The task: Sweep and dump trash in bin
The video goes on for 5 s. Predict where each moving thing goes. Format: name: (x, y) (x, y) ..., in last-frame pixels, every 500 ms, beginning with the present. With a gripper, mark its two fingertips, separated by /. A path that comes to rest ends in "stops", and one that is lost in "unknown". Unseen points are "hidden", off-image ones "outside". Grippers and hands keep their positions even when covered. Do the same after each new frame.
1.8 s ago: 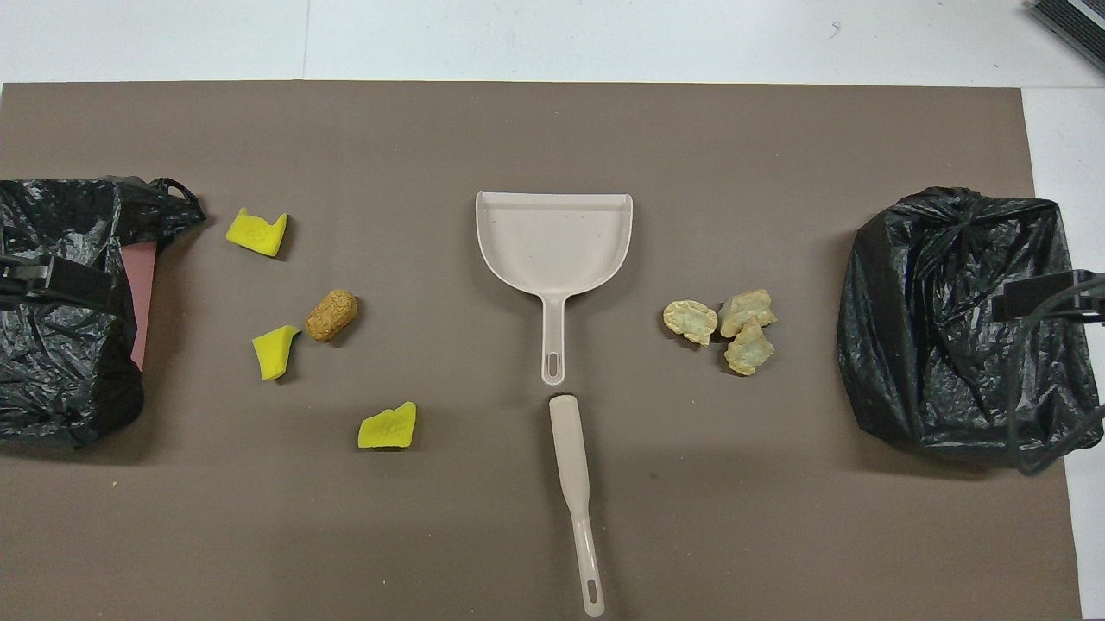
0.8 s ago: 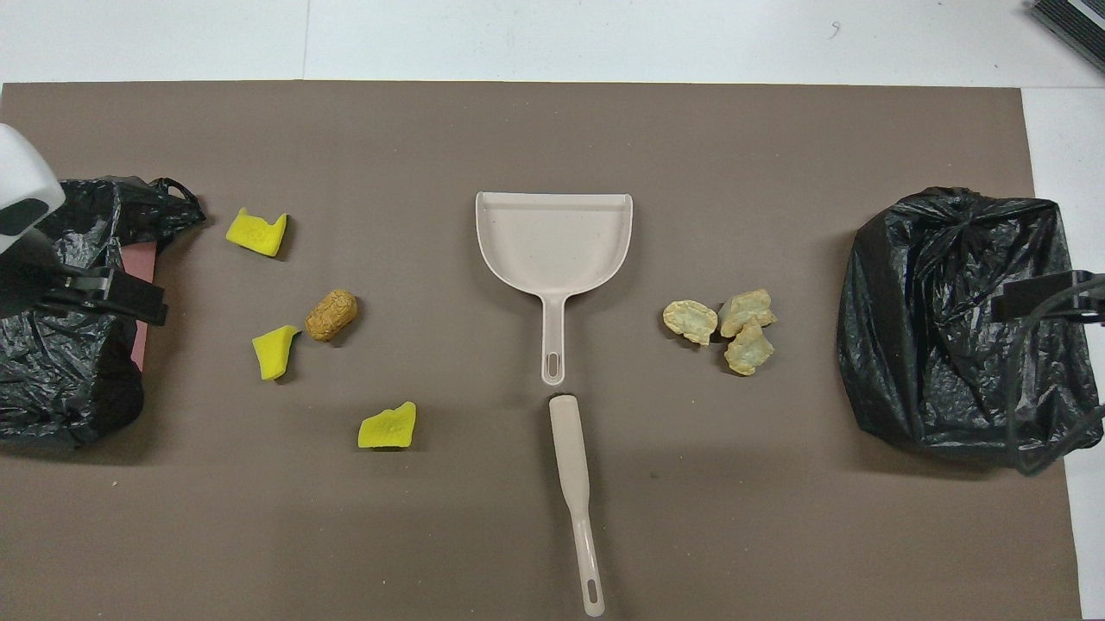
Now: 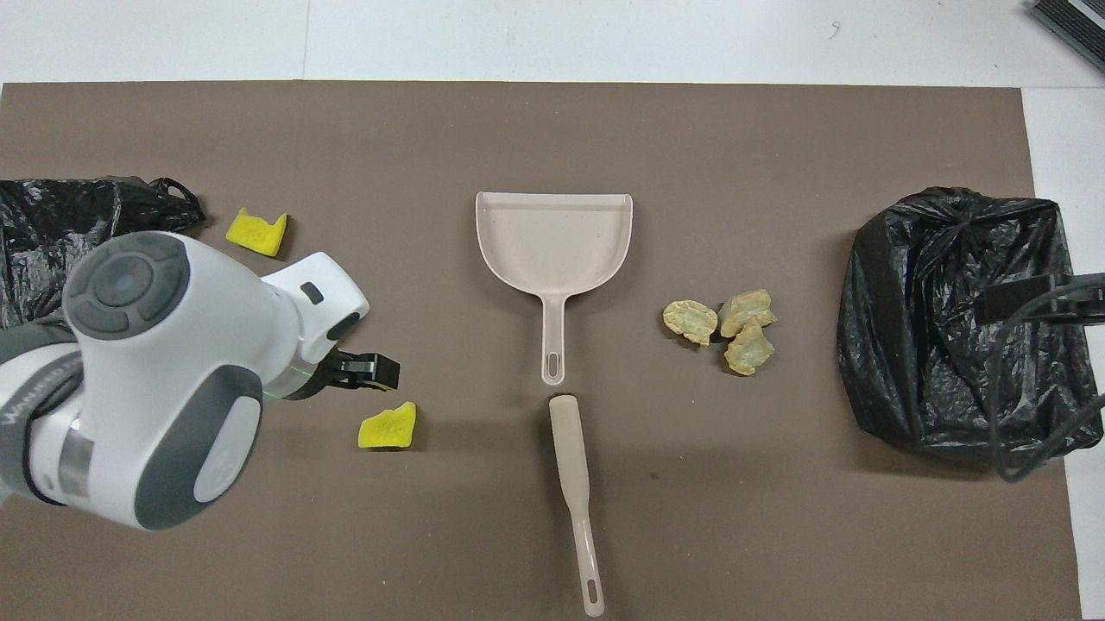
beige hand brush: (575, 495) (575, 495) (575, 495) (575, 495) (576, 495) (557, 487) (477, 448) (377, 387) (281, 314) (192, 271) (198, 284)
robot's left gripper: (379, 378)/(304, 374) (486, 456)/(414, 449) (579, 519)/(509, 517) (611, 523)/(544, 522) (610, 532)/(570, 531) (582, 526)/(563, 527) (497, 485)/(478, 489) (396, 416)/(376, 422) (298, 339)/(277, 342) (200, 306)/(180, 306) (184, 312)/(166, 309)
robot's right gripper: (1084, 312)/(982, 310) (1090, 313)/(990, 310) (1090, 313)/(989, 311) (1089, 313)/(988, 311) (1089, 314)/(988, 311) (1090, 314)/(989, 311) (1082, 317)/(982, 315) (1066, 318)/(966, 319) (828, 297)/(741, 291) (616, 309)/(548, 301) (592, 336)/(529, 332)

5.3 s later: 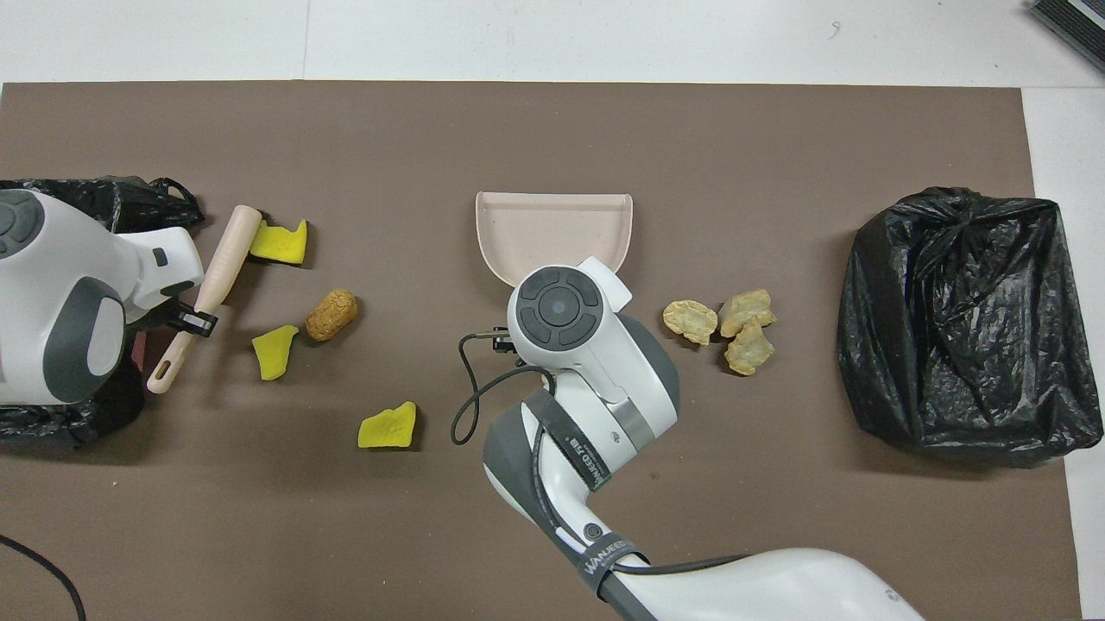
beige dustpan: (554, 262) (553, 254) (591, 230) (574, 324) (573, 380) (550, 397) (549, 398) (549, 398) (549, 398) (549, 398) (608, 358)
beige hand brush: (207, 293) (281, 341) (324, 370) (356, 383) (267, 385) (218, 408) (284, 436) (400, 444) (481, 448) (479, 453) (458, 460)
notched yellow sponge piece: (280, 242) (370, 289) (415, 327) (458, 353) (459, 354) (452, 357) (452, 357) (476, 345) (519, 336) (540, 339) (608, 295)
small yellow sponge wedge: (273, 350) (288, 366) hidden hidden (290, 373) (290, 373) (338, 374) (424, 358) (489, 340) (514, 343) (578, 301)
yellow sponge piece: (389, 428) (389, 428) (389, 428) (395, 441) (395, 442) (395, 442) (396, 442) (458, 445) (533, 446) (525, 444) (565, 400)
brown oval nugget: (331, 314) (342, 328) (384, 375) (393, 404) (394, 405) (394, 405) (394, 405) (440, 399) (514, 389) (542, 388) (601, 350)
robot's left gripper: (201, 326)/(185, 321) (270, 373)/(255, 363) (307, 402)/(294, 390) (348, 418)/(336, 405) (259, 420)/(241, 412) (186, 448)/(166, 448) (292, 461)/(272, 464) (423, 475)/(405, 480) (514, 477)/(496, 480) (506, 494)/(486, 494) (426, 471)/(406, 473)
robot's right gripper: (579, 346)/(522, 345) (568, 339)/(547, 340) (676, 310)/(657, 323) (681, 347)/(675, 369) (680, 366)/(681, 389) (652, 390)/(651, 413) (648, 394)/(647, 416) (647, 394)/(646, 416) (647, 395)/(645, 417) (647, 395)/(645, 417) (659, 390)/(656, 412)

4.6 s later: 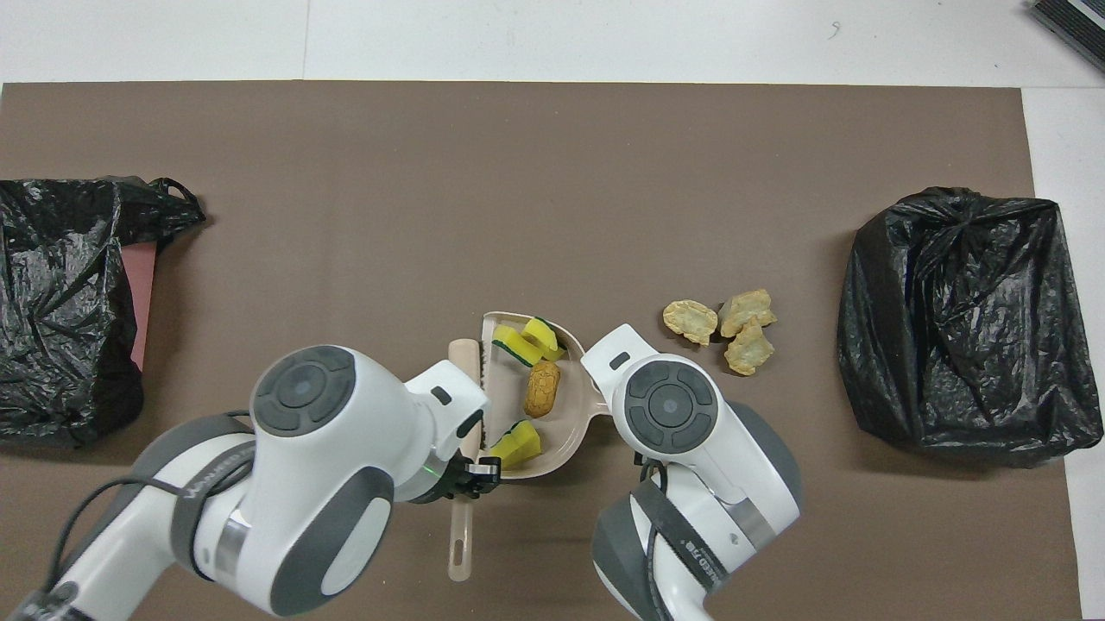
beige dustpan: (549, 398) (628, 345) (706, 291) (917, 283) (1050, 323) (1082, 336) (1093, 338) (1052, 345) (980, 356) (819, 297) (653, 264)
beige hand brush: (463, 452) (457, 463) (451, 474) (493, 490) (504, 491) stops
notched yellow sponge piece: (540, 338) (630, 281) (720, 224) (944, 212) (1062, 254) (1037, 271) (996, 283) hidden hidden hidden (989, 316)
small yellow sponge wedge: (514, 345) (599, 287) (683, 229) (898, 222) (1011, 285) (982, 332) (964, 347) hidden hidden hidden (967, 350)
yellow sponge piece: (514, 445) (581, 385) (648, 326) (863, 320) (1008, 369) (1009, 395) (986, 404) hidden hidden hidden (988, 404)
brown oval nugget: (540, 388) (621, 338) (701, 288) (922, 283) (1060, 324) (1039, 338) (1003, 343) hidden hidden hidden (1020, 357)
robot's left gripper: (481, 488)/(462, 489) (423, 475)/(403, 477) (460, 504)/(441, 507) (514, 526)/(496, 529) (525, 504)/(481, 510) (435, 382)/(367, 395) (275, 304)/(202, 305) (166, 282)/(77, 279) (114, 305)/(18, 300) stops
robot's right gripper: (647, 396)/(645, 418) (681, 383)/(677, 406) (830, 325)/(821, 350) outside/(1094, 351) outside outside outside outside outside (956, 383)/(933, 405) (701, 363)/(676, 370)

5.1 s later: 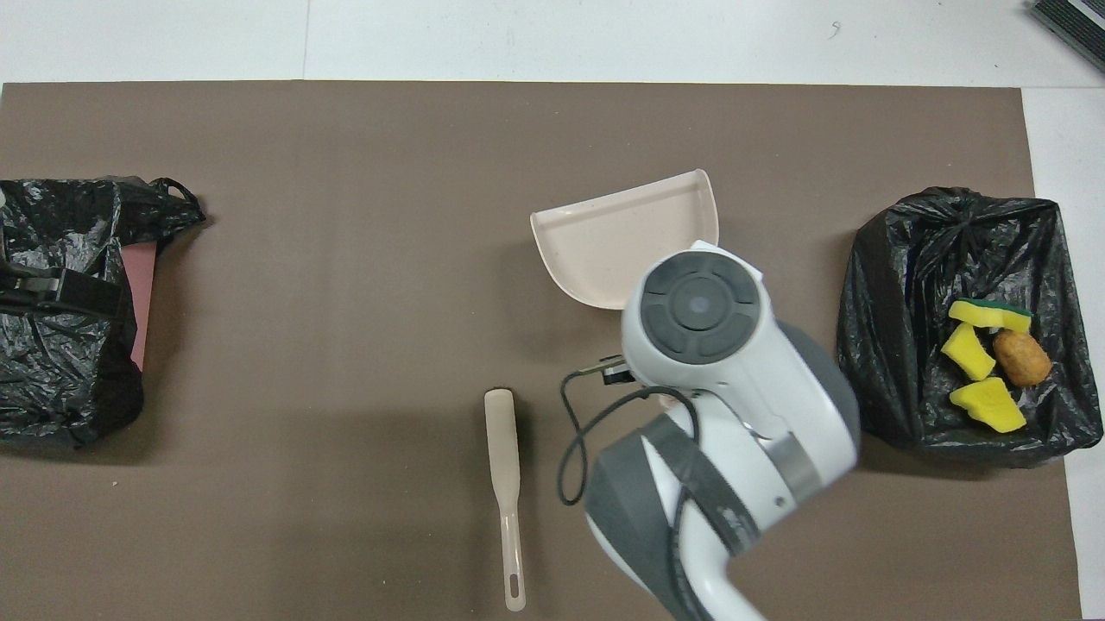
beige dustpan: (634, 260) (529, 240) (498, 241) stops
beige hand brush: (506, 490) (506, 490) (506, 490) (506, 490) (506, 490) (506, 490) (506, 490) (506, 489) (555, 463) (678, 413) (776, 383)
robot's left gripper: (117, 309)/(21, 304) (115, 310)/(19, 304) (114, 310)/(19, 305) (114, 310)/(19, 305) (114, 310)/(18, 305) (114, 310)/(18, 305) (115, 310)/(20, 305) (144, 313)/(51, 311) (218, 288)/(129, 290) (365, 277)/(287, 283) (469, 293)/(400, 299)
robot's right gripper: (676, 361)/(651, 367) (544, 327)/(521, 329) (512, 321)/(490, 323) (536, 323)/(479, 328) (551, 446)/(477, 454) (556, 544)/(488, 552) (551, 564)/(489, 573) (522, 554)/(502, 557) (548, 525)/(528, 526) (689, 479)/(667, 479) (841, 434)/(819, 436)

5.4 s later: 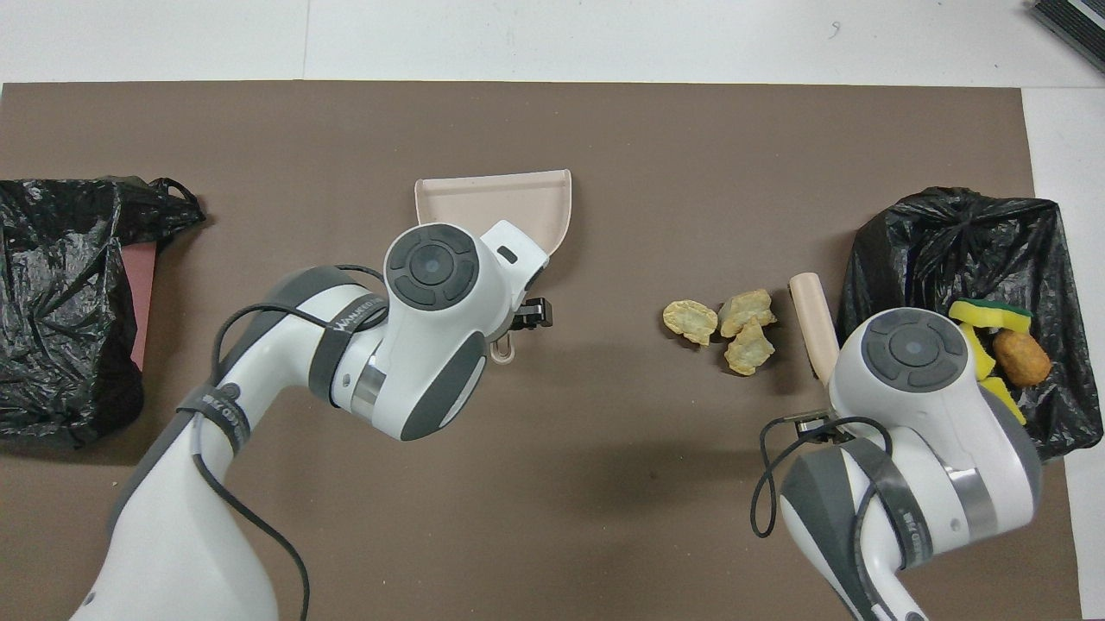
beige dustpan: (495, 242) (483, 234) (467, 223) (455, 272) (449, 370) (471, 407) (478, 399) (483, 393) (488, 387) (493, 379) (500, 377)
beige hand brush: (829, 373) (794, 379) (750, 385) (775, 373) (762, 392) (704, 402) (641, 417) (588, 430) (602, 400) (649, 348) (608, 382)
pale food scrap: (689, 321) (671, 324) (646, 328) (646, 328) (639, 327) (606, 323) (581, 317) (579, 325) (580, 328) (580, 327) (534, 340)
pale food scrap: (746, 312) (725, 319) (695, 328) (696, 328) (689, 328) (646, 335) (559, 368) (506, 390) (497, 391) stops
pale food scrap: (748, 350) (730, 356) (705, 364) (706, 364) (698, 365) (656, 372) (586, 396) (545, 413) (540, 414) (548, 409) (537, 413)
robot's left gripper: (527, 319)/(462, 324) (527, 320)/(488, 324) (478, 299)/(456, 300) (435, 360)/(413, 355) (394, 465)/(375, 452) (392, 479)/(378, 461) (392, 464)/(380, 445) (402, 450)/(391, 431) (406, 445)/(396, 425) (412, 435)/(402, 416) (415, 433)/(406, 413)
robot's right gripper: (856, 432)/(836, 435) (817, 439)/(797, 443) (768, 445)/(748, 447) (807, 436)/(787, 437) (787, 451)/(768, 453) (727, 457)/(709, 461) (682, 467)/(667, 475) (606, 495)/(590, 502) (675, 419)/(657, 426) (688, 388)/(672, 396) (603, 469)/(586, 476)

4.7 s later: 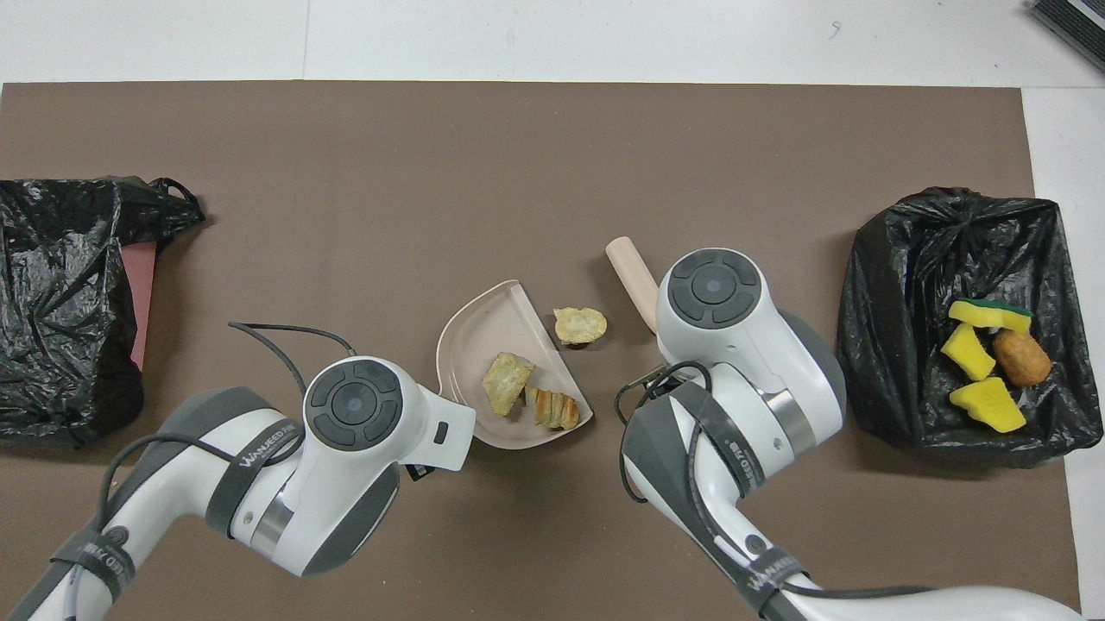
beige dustpan: (495, 376) (502, 378) (501, 373) (429, 309) (374, 283) (302, 280) (77, 298) (28, 311) (2, 317) hidden (3, 290)
beige hand brush: (668, 328) (569, 417) (646, 404) (644, 470) (601, 487) (583, 491) (559, 502) stops
pale food scrap: (580, 326) (505, 348) (518, 345) (451, 277) (396, 249) (327, 246) (112, 267) (44, 281) (8, 288) (43, 304) (69, 316)
pale food scrap: (504, 383) (492, 397) (482, 392) (413, 330) (359, 307) (288, 304) (67, 321) hidden hidden hidden (26, 342)
pale food scrap: (551, 407) (529, 417) (538, 401) (474, 339) (421, 314) (350, 313) (124, 339) (46, 351) (6, 356) (46, 361) (74, 366)
robot's left gripper: (413, 434)/(403, 415) (417, 432)/(408, 413) (380, 407)/(374, 386) (326, 361)/(319, 339) (217, 326)/(210, 302) (85, 325)/(80, 300) outside outside outside outside outside
robot's right gripper: (655, 418)/(639, 425) (596, 479)/(578, 484) (692, 491)/(670, 492) (666, 544)/(644, 545) (588, 564)/(568, 565) (570, 574)/(551, 575) (580, 571)/(549, 573) (606, 512)/(538, 513) (709, 383)/(639, 378) (846, 309)/(773, 297) (1011, 284)/(921, 277)

